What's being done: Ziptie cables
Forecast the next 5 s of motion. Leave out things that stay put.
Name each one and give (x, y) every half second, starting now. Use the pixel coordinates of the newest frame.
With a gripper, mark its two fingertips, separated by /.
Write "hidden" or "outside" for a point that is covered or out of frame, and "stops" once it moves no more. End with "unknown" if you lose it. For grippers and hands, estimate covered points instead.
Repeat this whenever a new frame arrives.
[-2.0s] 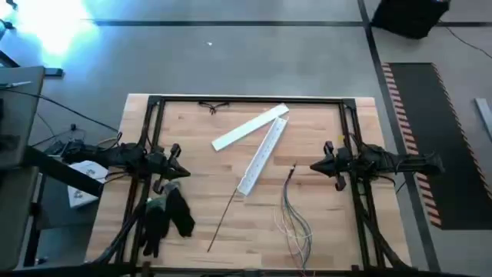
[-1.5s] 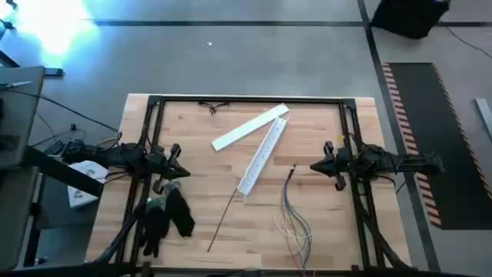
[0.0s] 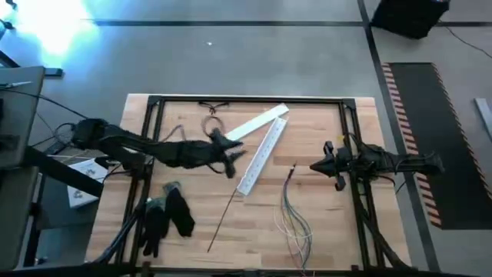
white slotted cable duct: (262, 157) (263, 156) (263, 155) (263, 156) (265, 156) (258, 149) (246, 141) (239, 137) (237, 138) (238, 148) (238, 147)
left gripper: (247, 152)/(243, 142) (256, 157)/(249, 149) (265, 163)/(256, 155) (264, 163)/(256, 156) (262, 164)/(256, 157) (253, 157)/(250, 148) (241, 148)/(239, 139) (235, 145)/(233, 131) (232, 149)/(230, 130) (227, 168)/(223, 152) (226, 184)/(222, 173)

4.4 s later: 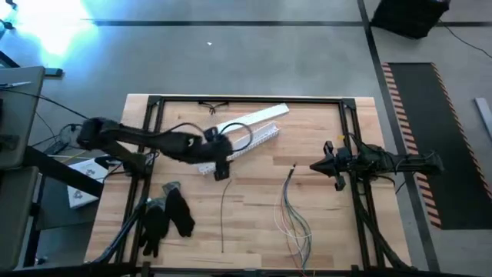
black zip tie: (222, 215) (222, 215) (222, 215) (222, 215) (222, 215) (222, 215) (222, 215) (221, 209) (227, 212) (230, 210) (231, 209)
left gripper: (227, 163)/(223, 146) (229, 189)/(224, 177) (214, 164)/(210, 155) (216, 167)/(213, 158) (223, 177)/(220, 168) (232, 184)/(229, 175) (242, 185)/(240, 177) (235, 184)/(233, 180) (232, 184)/(230, 179) (236, 182)/(234, 175) (237, 182)/(236, 174)

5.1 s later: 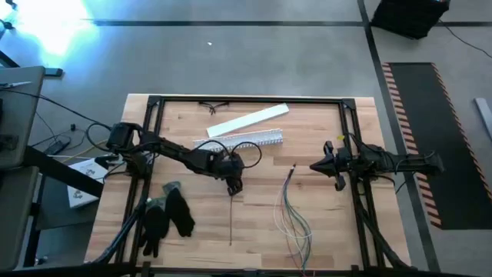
black zip tie: (231, 209) (231, 209) (223, 206) (221, 206) (221, 206) (230, 210) (243, 212) (254, 210) (261, 209) stops
left gripper: (238, 182)/(236, 174) (238, 182)/(236, 175) (235, 184)/(234, 181) (236, 182)/(234, 176) (237, 181)/(235, 177) (253, 186)/(252, 184) (267, 186)/(266, 184) (272, 182)/(271, 180) (274, 180)/(274, 176) (270, 188)/(271, 182) (264, 199)/(264, 192)

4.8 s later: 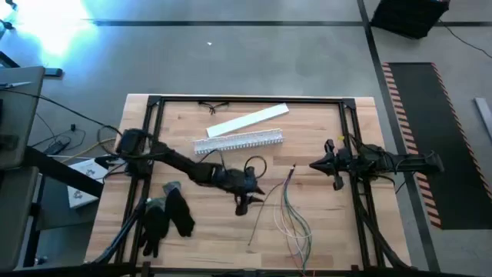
bundle of coloured cables: (294, 219) (294, 219) (294, 219) (294, 219) (296, 220) (296, 220) (288, 221) (279, 222) (274, 222) stops
left gripper: (264, 201)/(266, 195) (263, 195)/(262, 189) (259, 198)/(258, 191) (255, 202)/(255, 194) (254, 201)/(254, 193) (253, 198)/(253, 190) (242, 191)/(241, 183) (228, 187)/(226, 180) (225, 188)/(223, 181) (225, 207)/(224, 199) (231, 221)/(229, 212)
right gripper: (309, 165)/(309, 166) (311, 154)/(311, 156) (304, 161)/(307, 165) (296, 170)/(302, 175) (293, 172)/(297, 175) (289, 174)/(291, 175) (268, 176)/(271, 177) (245, 179)/(249, 182) (238, 178)/(246, 182) (258, 180)/(262, 188) (273, 191)/(272, 202)

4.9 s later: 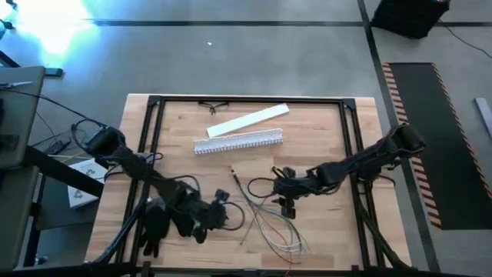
black zip tie: (258, 212) (258, 212) (258, 212) (258, 212) (258, 212) (258, 212) (258, 212) (257, 210) (256, 200) (255, 196) (254, 195)
left gripper: (229, 219)/(227, 210) (238, 229)/(240, 222) (241, 239)/(247, 232) (241, 239)/(248, 235) (241, 239)/(248, 235) (243, 238)/(248, 234) (246, 236)/(247, 234) (250, 233)/(251, 231) (256, 228)/(257, 226) stops
right gripper: (272, 190)/(271, 202) (274, 194)/(272, 204) (277, 197)/(274, 205) (278, 196)/(275, 205) (278, 195)/(275, 204) (278, 195)/(275, 203) (278, 195)/(274, 203) (277, 198)/(274, 206) (272, 210)/(270, 219) (262, 220)/(260, 230) (257, 223)/(256, 229)

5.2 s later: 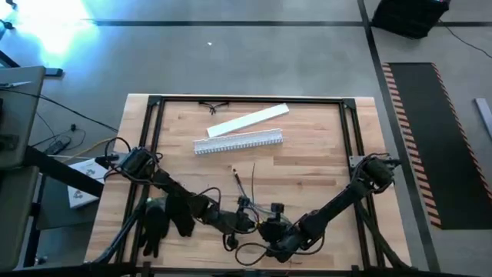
left gripper: (258, 226)/(258, 224) (242, 225)/(242, 218) (236, 222)/(236, 212) (242, 219)/(240, 208) (244, 221)/(241, 207) (243, 221)/(241, 207) (244, 219)/(243, 213) stops
right gripper: (256, 223)/(256, 228) (249, 217)/(249, 219) (244, 212)/(244, 214) (242, 213)/(242, 215) (241, 213)/(241, 215) (241, 213)/(241, 215) (241, 210)/(241, 215) (253, 202)/(252, 211) (264, 191)/(264, 202) (262, 188)/(263, 197) (256, 189)/(259, 195)

